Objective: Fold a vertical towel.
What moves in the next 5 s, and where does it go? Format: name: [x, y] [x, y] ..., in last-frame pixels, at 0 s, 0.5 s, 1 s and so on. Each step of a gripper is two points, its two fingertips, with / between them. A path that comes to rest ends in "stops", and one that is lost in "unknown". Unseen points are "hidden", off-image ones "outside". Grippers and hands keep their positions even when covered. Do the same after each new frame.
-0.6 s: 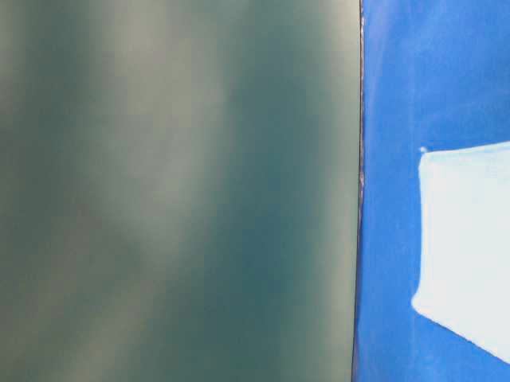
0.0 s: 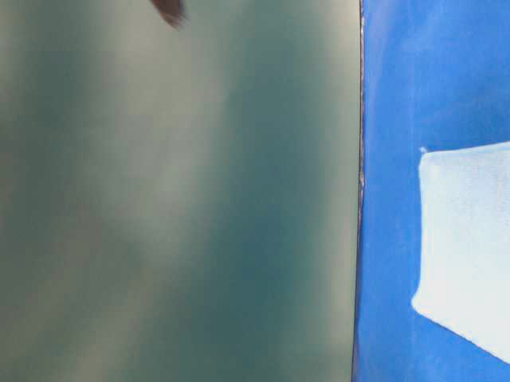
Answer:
light blue towel: [473, 243] [473, 243] [473, 243] [473, 243] [473, 243] [450, 237] [426, 231] [439, 230] [482, 233] [494, 236] [495, 236]
left gripper: outside outside [435, 295]/[426, 290] [438, 293]/[428, 288] [431, 293]/[425, 289] [385, 291]/[379, 287] [345, 296]/[339, 291] [388, 332]/[382, 325] [470, 371]/[463, 362] outside outside
right gripper: outside outside [424, 163]/[418, 169] [438, 170]/[433, 175] [435, 173]/[430, 178] [392, 169]/[386, 172] [346, 160]/[340, 164] [371, 144]/[365, 148] [466, 130]/[462, 136] [508, 129]/[508, 140] [508, 110]/[508, 133]

